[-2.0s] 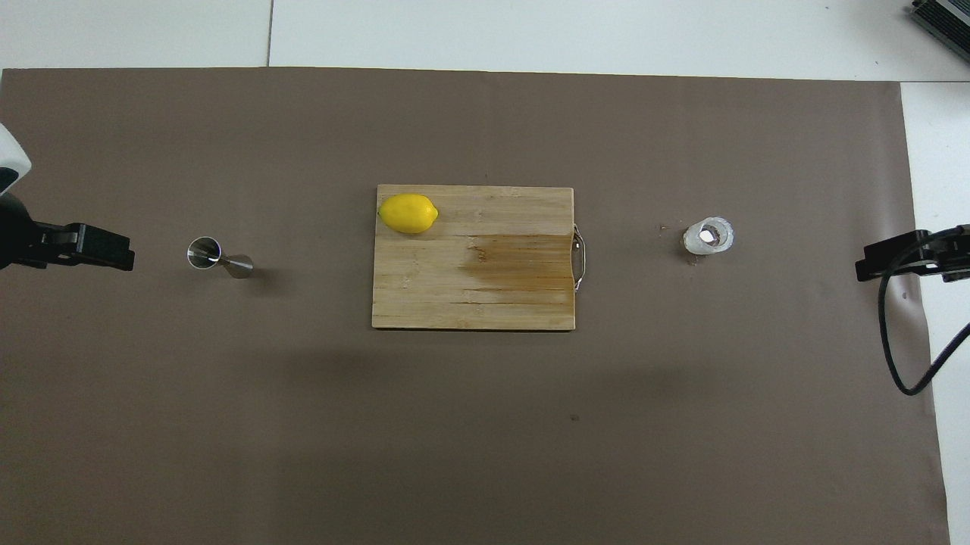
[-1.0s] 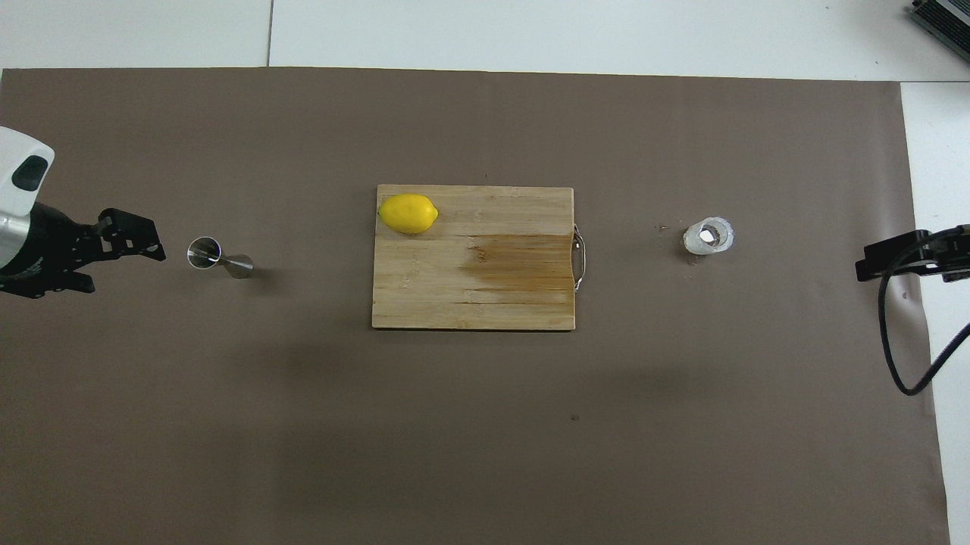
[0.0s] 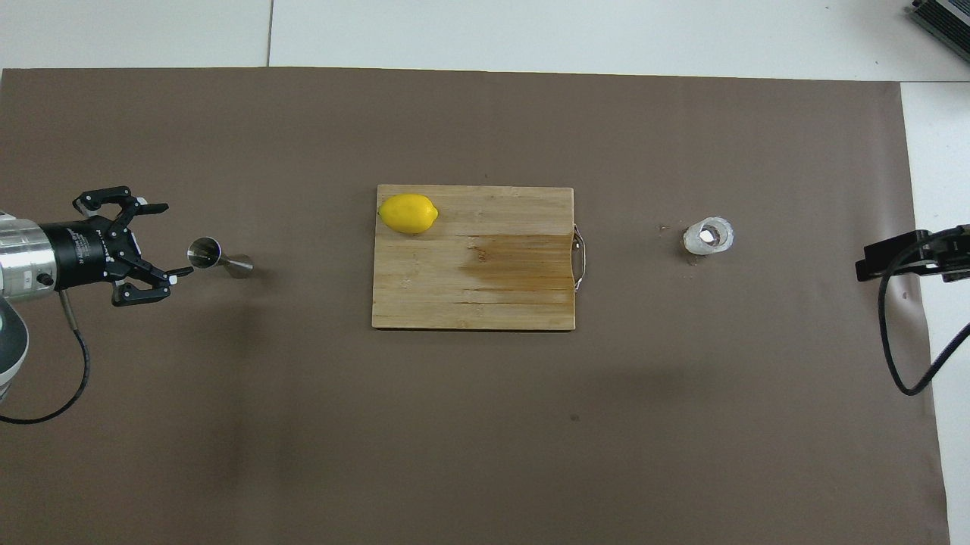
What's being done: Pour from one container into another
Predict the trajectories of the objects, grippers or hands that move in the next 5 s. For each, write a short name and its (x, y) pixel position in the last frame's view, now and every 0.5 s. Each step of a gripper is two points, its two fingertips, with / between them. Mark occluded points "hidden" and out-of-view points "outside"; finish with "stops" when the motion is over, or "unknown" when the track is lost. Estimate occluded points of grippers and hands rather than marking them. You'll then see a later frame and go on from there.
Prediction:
robot's left gripper: (161, 208)/(184, 266) (160, 222)/(197, 269) (170, 226)/(212, 266) (176, 227)/(219, 267) (172, 229)/(217, 267) (188, 230)/(232, 265) (191, 232)/(227, 261) (192, 233)/(227, 260) (195, 235)/(225, 258) (200, 239)/(223, 256) (202, 240)/(223, 255)

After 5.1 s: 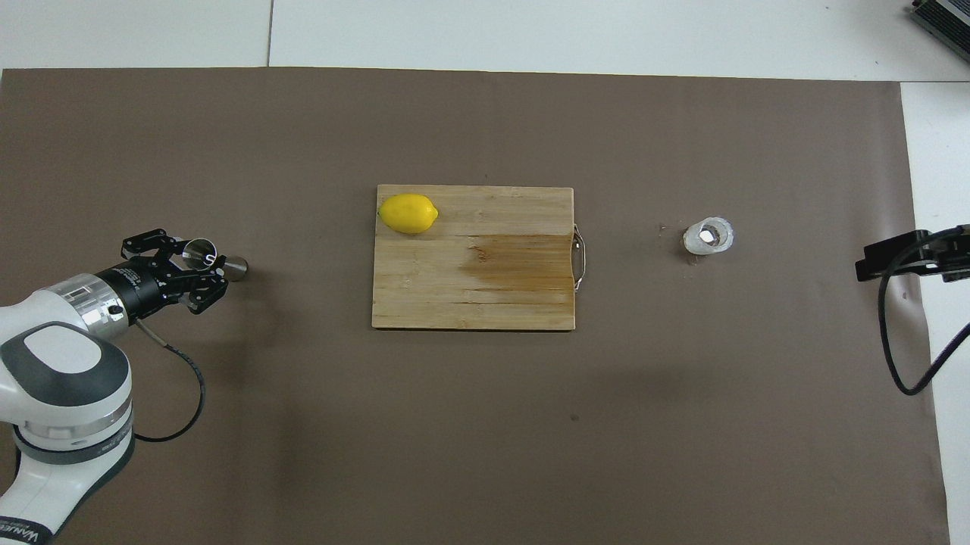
steel jigger: (214, 259) (202, 256) (198, 251) (205, 229) (274, 208) (356, 217) (418, 205) (495, 217) (522, 221) (536, 233) (535, 241)
robot's left gripper: (202, 240)/(223, 255) (206, 238)/(217, 247) (205, 233)/(216, 241) (210, 215)/(217, 221) (291, 182)/(298, 189) (376, 195)/(384, 201) (444, 180)/(452, 187) (512, 195)/(519, 201) (535, 197)/(542, 204) (548, 211)/(555, 217) (544, 217)/(551, 223)

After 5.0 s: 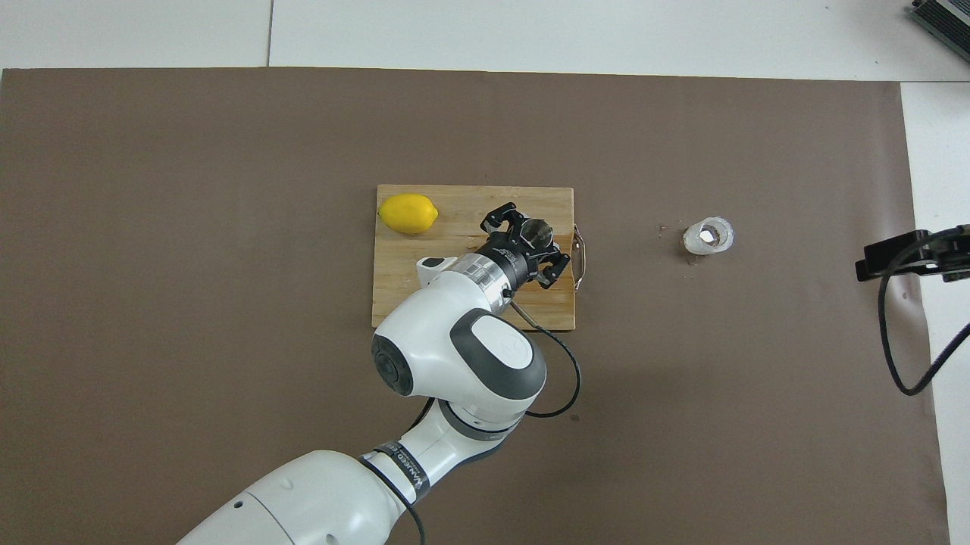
robot's left gripper: (544, 217)/(550, 223) (539, 220)/(545, 226) (531, 217)/(550, 235) (527, 216)/(551, 237) (519, 212)/(555, 244) (520, 203)/(564, 242) (521, 186)/(565, 232) (496, 180)/(533, 231) (449, 146)/(488, 197) (428, 116)/(463, 174) (427, 118)/(445, 183)
robot's right gripper: (944, 272)/(864, 271) (944, 272)/(864, 271) (944, 272)/(864, 271) (944, 272)/(864, 271) (944, 272)/(864, 271) (944, 272)/(864, 271) (944, 272)/(864, 271) (944, 272)/(864, 271) (944, 273)/(864, 272) (944, 275)/(866, 283) (906, 240)/(849, 285)

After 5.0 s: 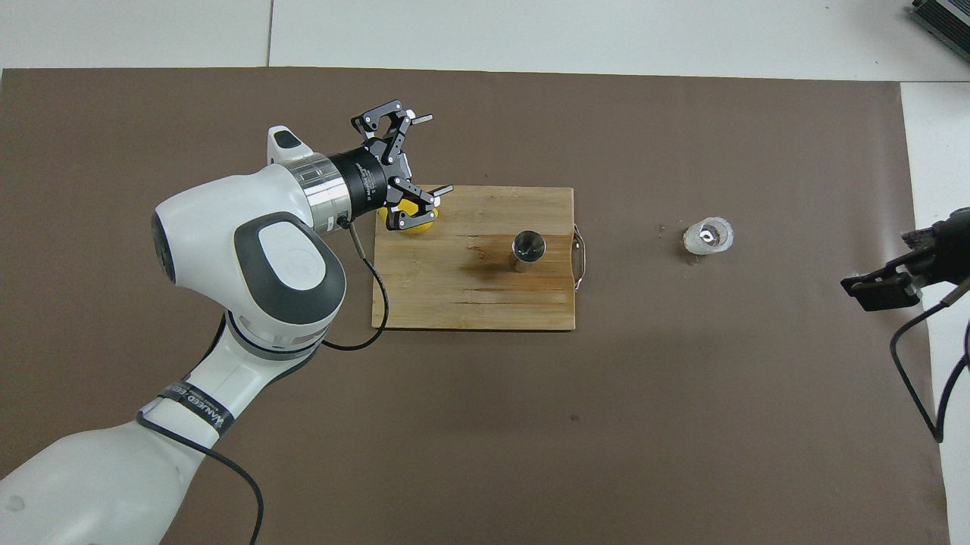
small clear glass: (708, 236) (708, 236) (708, 236) (708, 236) (708, 236) (708, 236) (708, 237) (692, 228) (651, 220) (600, 231) (574, 238)
robot's left gripper: (427, 119)/(444, 184) (386, 155)/(372, 216) (334, 155)/(302, 210) (275, 179)/(215, 204) (209, 213)/(136, 220) (178, 237)/(101, 244) (181, 243)/(103, 250) (176, 246)/(98, 249) (176, 268)/(98, 273) (149, 270)/(71, 272) (145, 271)/(66, 272)
robot's right gripper: (906, 240)/(849, 285) (847, 216)/(819, 271) (785, 203)/(769, 256) (739, 214)/(732, 265) (716, 215)/(711, 264) (703, 215)/(699, 264) (694, 225)/(692, 253) (681, 211)/(679, 239) (641, 210)/(637, 240) (599, 222)/(593, 252) (573, 228)/(568, 260)

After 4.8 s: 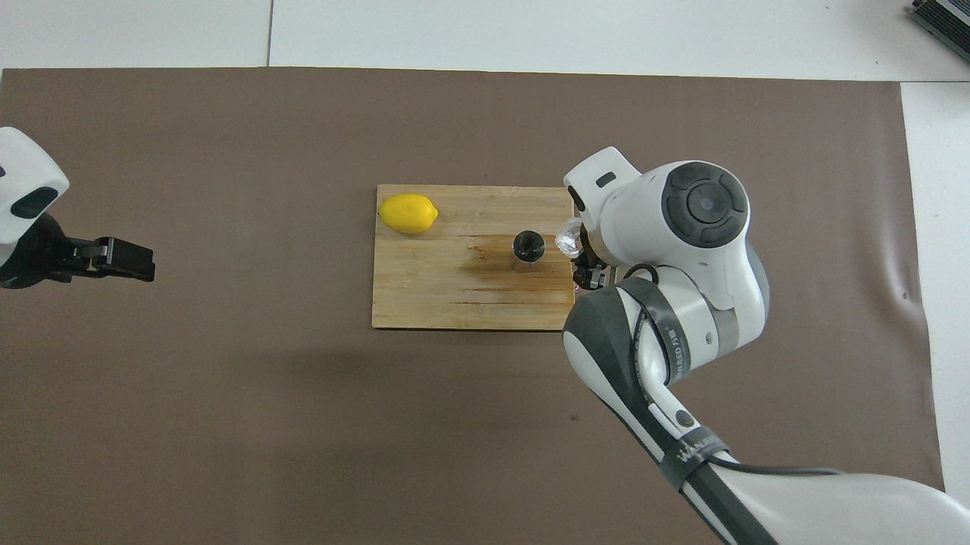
small clear glass: (574, 238) hidden hidden hidden (577, 236) (576, 236) (576, 236) (576, 236) hidden hidden (587, 215)
robot's right gripper: (582, 226)/(576, 257) (573, 226)/(568, 258) (569, 225)/(566, 258) (568, 221)/(567, 254) (571, 217)/(570, 250) (569, 218)/(567, 250) (569, 218)/(567, 250) (569, 217)/(567, 250) (566, 213)/(563, 246) (569, 214)/(562, 247) (592, 205)/(583, 237)

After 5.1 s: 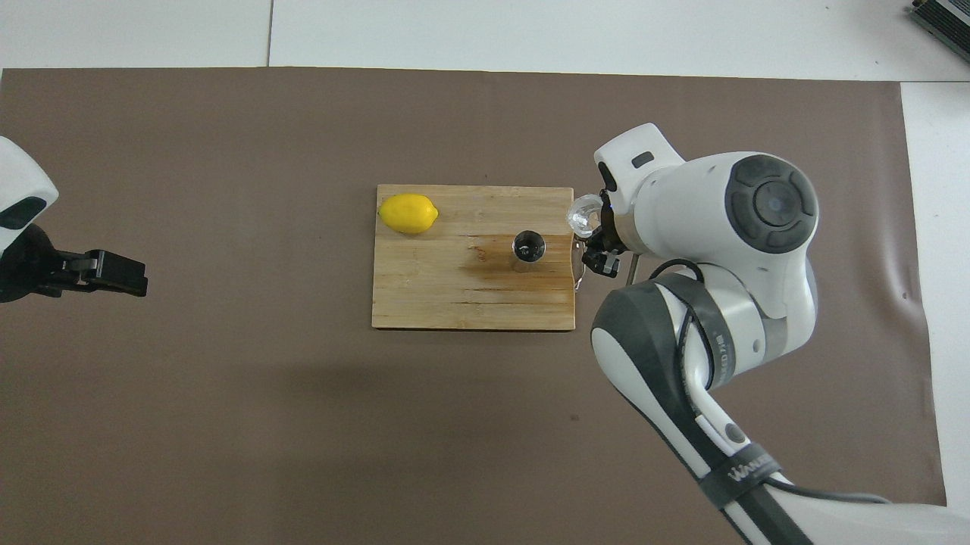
small clear glass: (587, 215) (635, 216) (679, 236) (698, 260) stops
robot's left gripper: (137, 286)/(56, 287) (137, 286)/(56, 287) (135, 283)/(54, 285) (129, 250)/(48, 252) (131, 260)/(49, 262) (122, 257)/(38, 258) (112, 264)/(26, 265) stops
robot's right gripper: (599, 202)/(589, 234) (632, 206)/(622, 237) (680, 223)/(672, 251) (684, 248)/(680, 276) (684, 225)/(673, 276) (701, 246)/(677, 293) (735, 269)/(693, 303) (785, 285)/(720, 288) (887, 258)/(810, 254) (906, 259)/(828, 252) (913, 260)/(835, 252)

